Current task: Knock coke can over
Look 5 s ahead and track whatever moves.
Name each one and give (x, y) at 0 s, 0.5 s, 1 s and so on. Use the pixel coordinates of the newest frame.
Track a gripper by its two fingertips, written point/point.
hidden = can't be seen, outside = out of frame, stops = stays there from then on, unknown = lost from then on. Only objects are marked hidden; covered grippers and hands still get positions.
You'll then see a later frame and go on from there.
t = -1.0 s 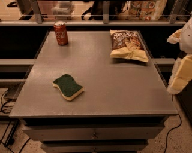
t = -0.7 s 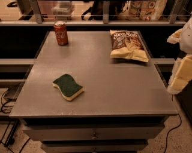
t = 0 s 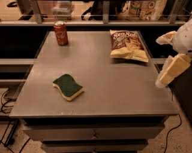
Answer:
robot gripper: (159, 85)/(157, 41) (142, 75)/(144, 35) (131, 71)/(137, 33) (113, 64)/(125, 29) (97, 57)/(111, 25) (91, 54)/(106, 25) (85, 52)/(101, 24) (79, 50)/(95, 25) (71, 48)/(88, 26) (65, 46)/(81, 26) (60, 43)/(75, 25)

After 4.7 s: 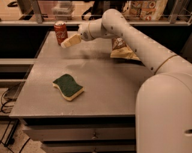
red Coca-Cola can: (61, 33) (61, 33) (61, 33) (60, 34) (60, 36) (68, 36) (70, 36) (77, 32) (80, 30) (80, 32) (78, 40)
robot gripper: (63, 45)/(79, 26) (58, 42)/(73, 24) (53, 38)/(67, 21) (49, 36)/(59, 22) (53, 34)/(58, 25) (61, 35)/(66, 27) (63, 36)/(68, 27) (71, 34)/(73, 22) (74, 33)/(76, 20) (74, 36)/(75, 22) (74, 45)/(71, 29)

